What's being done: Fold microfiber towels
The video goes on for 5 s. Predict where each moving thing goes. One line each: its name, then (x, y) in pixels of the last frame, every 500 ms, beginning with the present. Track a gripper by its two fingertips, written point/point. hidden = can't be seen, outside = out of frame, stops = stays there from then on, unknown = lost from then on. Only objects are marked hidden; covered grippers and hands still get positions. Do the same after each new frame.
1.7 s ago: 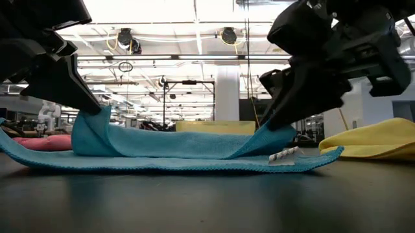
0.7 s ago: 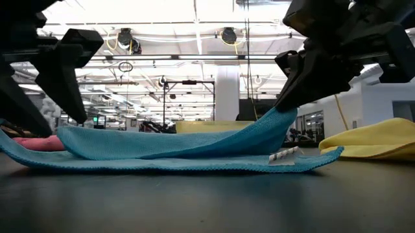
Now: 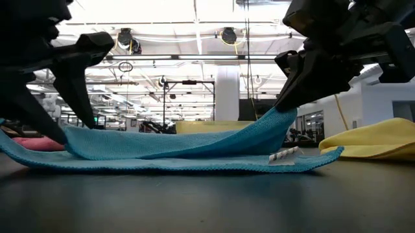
blue microfiber towel: (175, 148) (172, 139) (168, 129) (165, 131) (160, 136) (160, 127) (162, 137) (159, 141) (154, 144) (151, 148) (152, 154)
left gripper: (64, 143)/(93, 127) (82, 109)/(102, 99) (100, 76)/(112, 71) (102, 71)/(107, 67) (64, 85)/(69, 79) (94, 68)/(99, 64) (109, 78)/(114, 75) (66, 109)/(72, 103) (27, 123)/(33, 116) (0, 132)/(5, 125) (0, 141)/(2, 134)
right gripper: (279, 112)/(275, 107) (265, 99)/(260, 94) (250, 86)/(246, 82) (246, 90)/(242, 86) (268, 108)/(264, 103) (247, 84)/(244, 80) (247, 103)/(243, 99) (268, 115)/(264, 109) (279, 125)/(274, 118) (285, 136)/(280, 129) (292, 148)/(286, 141)

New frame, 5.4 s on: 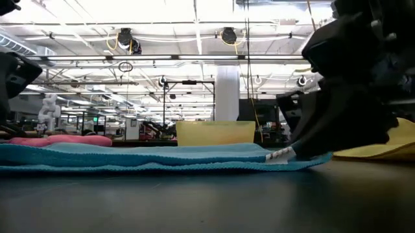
blue microfiber towel: (153, 158) (156, 158) (163, 161) (165, 161) (166, 162) (161, 162) (148, 162) (142, 161) (140, 161) (132, 160) (122, 158)
left gripper: (0, 148)/(0, 141) (59, 108)/(69, 103) (25, 163)/(58, 162) (55, 156)/(78, 154) (85, 148)/(97, 145) (95, 148)/(100, 145) (88, 142)/(93, 139) (85, 138)/(90, 134) (93, 123)/(99, 119) (100, 142)/(108, 137) (151, 153)/(160, 146)
right gripper: (297, 158)/(290, 150) (371, 106)/(339, 108) (332, 166)/(318, 160) (299, 154)/(289, 149) (267, 142)/(260, 137) (247, 142)/(242, 138) (247, 136)/(242, 133) (258, 134)/(254, 131) (262, 131)/(258, 127) (262, 148)/(258, 143) (263, 140)/(258, 135)

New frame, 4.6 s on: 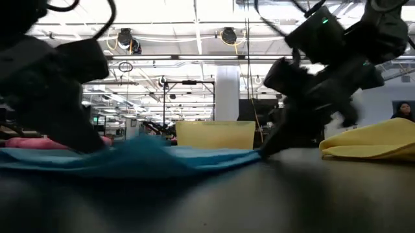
blue microfiber towel: (130, 159) (120, 158) (124, 160) (124, 160) (124, 160) (124, 160) (126, 160) (128, 159) (131, 159) (132, 158) (139, 157)
left gripper: (97, 155)/(106, 150) (164, 153)/(173, 145) (219, 162)/(230, 151) (190, 121)/(196, 115) (163, 118)/(167, 113) (154, 125)/(158, 120) stops
right gripper: (263, 159)/(259, 154) (262, 135)/(258, 130) (257, 128)/(253, 123) (235, 132)/(231, 128) (225, 139)/(217, 134) (222, 141)/(213, 136) (220, 138)/(212, 133) (217, 133)/(211, 129) (214, 128)/(210, 126) (224, 130)/(220, 127) (236, 132)/(232, 129)

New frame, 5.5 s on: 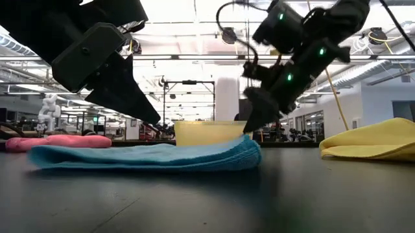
blue microfiber towel: (149, 157) (156, 158) (163, 160) (196, 162) (191, 165) (170, 165) (171, 164) (179, 163) (188, 161) (182, 159) (183, 159)
left gripper: (156, 124)/(160, 119) (140, 139)/(146, 134) (125, 153)/(132, 150) (140, 140)/(146, 135) (148, 142)/(154, 138) (148, 148)/(153, 145) (140, 150)/(148, 145) (122, 158)/(138, 150) (104, 165)/(127, 155) (76, 144)/(105, 138) (74, 155)/(107, 145)
right gripper: (247, 133)/(243, 131) (244, 142)/(240, 140) (242, 151)/(237, 149) (231, 135)/(226, 132) (237, 142)/(231, 138) (233, 132)/(228, 129) (232, 126)/(227, 122) (244, 141)/(239, 138) (256, 156)/(250, 153) (263, 133)/(257, 129) (293, 141)/(271, 134)

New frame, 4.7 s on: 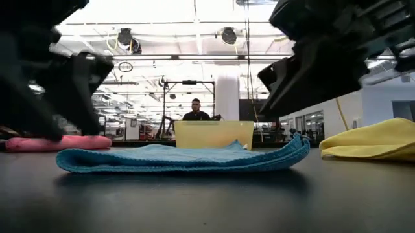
blue microfiber towel: (183, 159) (183, 159) (188, 159) (191, 154) (195, 149) (198, 147) (203, 157) (209, 167) (204, 168) (193, 132) (197, 142)
left gripper: (59, 139)/(97, 134) (84, 166)/(113, 153) (91, 149)/(124, 137) (101, 156)/(128, 139) (110, 163)/(132, 140) (112, 162)/(128, 137) (82, 132)/(96, 115) (51, 101)/(64, 93) (51, 69)/(59, 58) (82, 126)/(121, 115) (141, 117)/(136, 126)
right gripper: (267, 118)/(260, 113) (311, 157)/(279, 148) (295, 159)/(288, 150) (282, 147)/(276, 139) (269, 135)/(263, 128) (267, 125)/(262, 119) (310, 122)/(301, 113) (353, 120)/(341, 108) (327, 101)/(320, 89) (238, 106)/(233, 100) (247, 118)/(242, 113)

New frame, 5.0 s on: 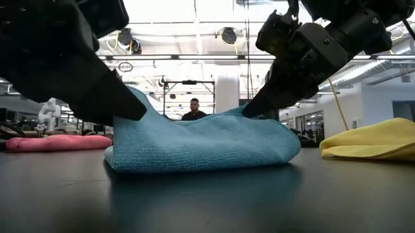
blue microfiber towel: (197, 142) (198, 143) (192, 122) (175, 100) (162, 126) (155, 139) (153, 142) (151, 146) (148, 150) stops
left gripper: (141, 117)/(136, 126) (148, 123)/(137, 135) (121, 90)/(117, 93) (88, 51)/(86, 52) (95, 109)/(98, 107) (101, 135)/(106, 131) (105, 139)/(111, 136) (108, 144)/(113, 141) (107, 148)/(113, 145) (112, 135)/(118, 132) (122, 140)/(127, 137)
right gripper: (247, 118)/(242, 113) (249, 119)/(244, 114) (277, 87)/(272, 81) (293, 51)/(287, 45) (241, 88)/(236, 83) (226, 109)/(221, 104) (228, 121)/(224, 117) (226, 133)/(221, 129) (224, 140)/(220, 137) (233, 120)/(228, 114) (235, 129)/(231, 125)

